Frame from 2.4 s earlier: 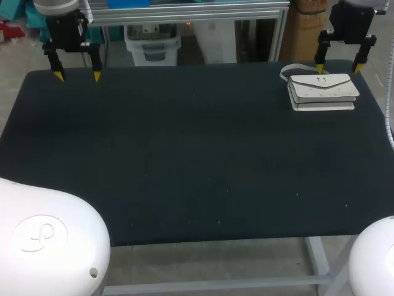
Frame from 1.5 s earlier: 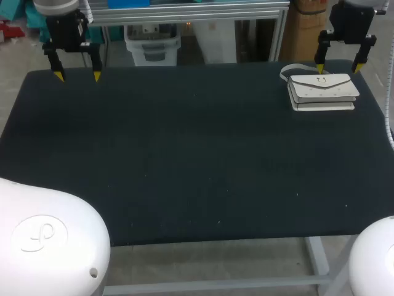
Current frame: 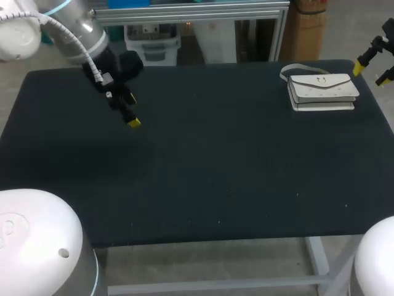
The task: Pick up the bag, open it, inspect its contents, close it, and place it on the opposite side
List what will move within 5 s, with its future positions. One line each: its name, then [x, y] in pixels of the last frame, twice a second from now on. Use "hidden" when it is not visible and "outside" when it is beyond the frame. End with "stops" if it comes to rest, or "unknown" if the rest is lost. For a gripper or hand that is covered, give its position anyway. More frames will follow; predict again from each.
white flap handbag: [322, 91] [322, 91] [322, 91] [322, 91] [321, 91] [319, 90] [317, 90] [308, 94] [294, 101] [283, 108] [272, 113]
robot's left gripper: [133, 110] [137, 114] [146, 115] [150, 111] [147, 112] [144, 115] stops
robot's right gripper: [370, 77] [370, 77] [373, 82] [367, 86] [360, 88] [354, 89] [350, 88] [341, 90] [323, 95] [314, 107] [306, 110]

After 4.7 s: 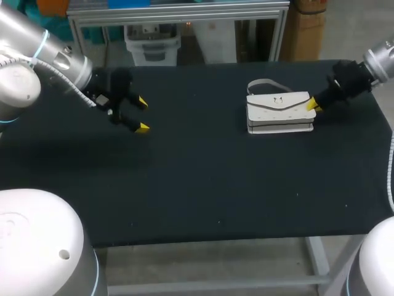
white flap handbag: [280, 111] [267, 114] [263, 115] [260, 115] [245, 125] [227, 133] [214, 139] [208, 142] [203, 144] stops
robot's right gripper: [312, 109] [299, 112] [295, 114] [292, 114] [277, 124] [257, 128] [247, 139] [239, 141] [238, 140] [247, 130] [253, 124]

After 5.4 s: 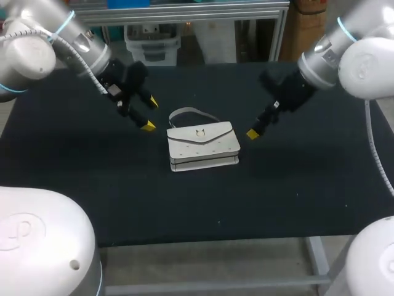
robot's left gripper: [151, 114] [153, 112] [157, 116] [160, 114] [162, 118] [160, 120] [159, 122] [160, 123] [160, 124] [162, 125] [163, 124]
robot's right gripper: [258, 125] [256, 124] [245, 133] [244, 135] [238, 145] [234, 151] [232, 149] [229, 148] [226, 147] [226, 147] [225, 151]

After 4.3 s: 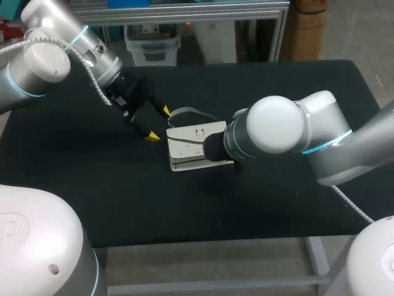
robot's left gripper: [161, 125] [162, 125] [167, 128] [170, 126] [170, 128] [183, 139] [187, 145] [187, 142] [189, 140] [192, 138] [189, 127]

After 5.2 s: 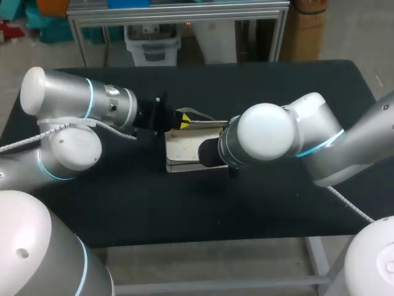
white flap handbag: [199, 144] [198, 144] [198, 145] [198, 145] [198, 144] [199, 144] [198, 142] [195, 137] [191, 132] [193, 128] [195, 121]
robot's left gripper: [185, 121] [180, 119] [183, 122] [184, 127] [184, 123] [186, 121] [186, 117] [180, 108] [180, 101] [182, 96] [181, 88]
robot's right gripper: [223, 153] [223, 153] [223, 153] [223, 153] [223, 153] [223, 153] [223, 154] [223, 153] [222, 147] [230, 133] [236, 127]

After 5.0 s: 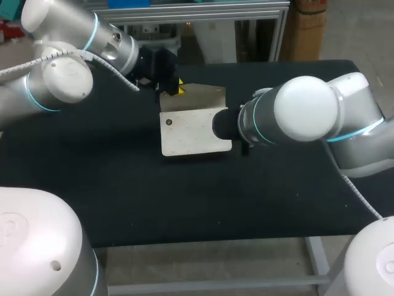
white flap handbag: [195, 121] [196, 118] [197, 115] [198, 123] [198, 128] [197, 130] [197, 130] stops
robot's left gripper: [181, 88] [185, 82] [184, 80] [187, 94] [186, 102] stops
robot's right gripper: [236, 127] [239, 126] [239, 117] [240, 118] [239, 120] [238, 121] [231, 122] [223, 117] [217, 117] [216, 122] [214, 126]

